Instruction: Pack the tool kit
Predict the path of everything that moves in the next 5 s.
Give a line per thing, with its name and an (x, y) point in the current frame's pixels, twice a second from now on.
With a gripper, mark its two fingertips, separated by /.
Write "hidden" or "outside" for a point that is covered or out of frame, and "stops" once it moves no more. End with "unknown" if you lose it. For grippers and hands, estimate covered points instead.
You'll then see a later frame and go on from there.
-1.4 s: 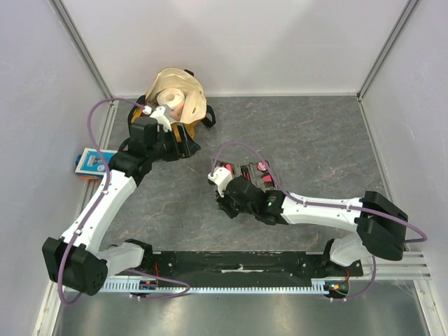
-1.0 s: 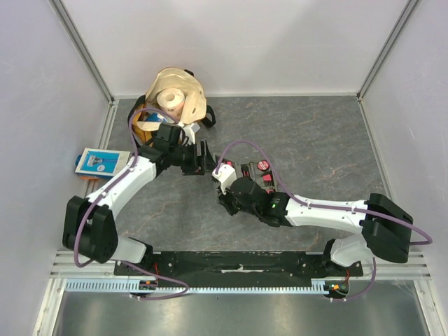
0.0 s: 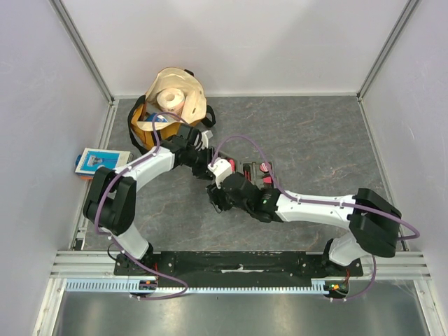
grey tool case with red tools: (244, 181) (236, 181) (234, 179) (234, 179) (239, 181) (242, 181) (244, 182) (244, 182) (245, 181) (251, 174) (257, 167)
robot's left gripper: (217, 179)/(223, 177) (213, 171)/(219, 171) (210, 166)/(216, 166) (212, 165)/(218, 165) (222, 166)/(233, 167) (233, 169)/(245, 169) (226, 174)/(239, 175) (224, 185)/(234, 185) (228, 186)/(235, 185) (229, 186)/(235, 186) (241, 174)/(247, 173)
robot's right gripper: (210, 198)/(220, 190) (245, 167)/(261, 167) (274, 181)/(289, 184) (269, 192)/(281, 193) (264, 189)/(275, 189) (264, 186)/(275, 187) (268, 181)/(285, 184) (252, 178)/(268, 181) (250, 180)/(260, 181) (250, 180)/(259, 181) (261, 164)/(270, 165)

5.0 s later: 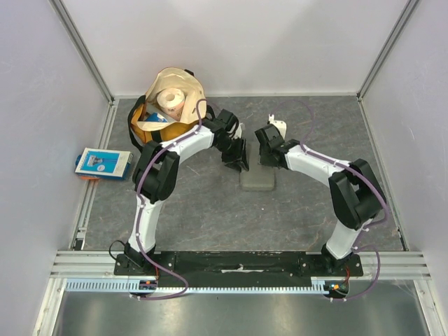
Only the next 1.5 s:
grey tool case with red tools: (258, 167) (258, 159) stops
robot's left gripper: (242, 171)/(249, 170) (236, 139)/(253, 140) (182, 142)/(203, 143) (140, 156)/(164, 154)
robot's right gripper: (263, 162)/(271, 162) (268, 129)/(285, 132) (321, 135)/(342, 144) (366, 139)/(388, 155)

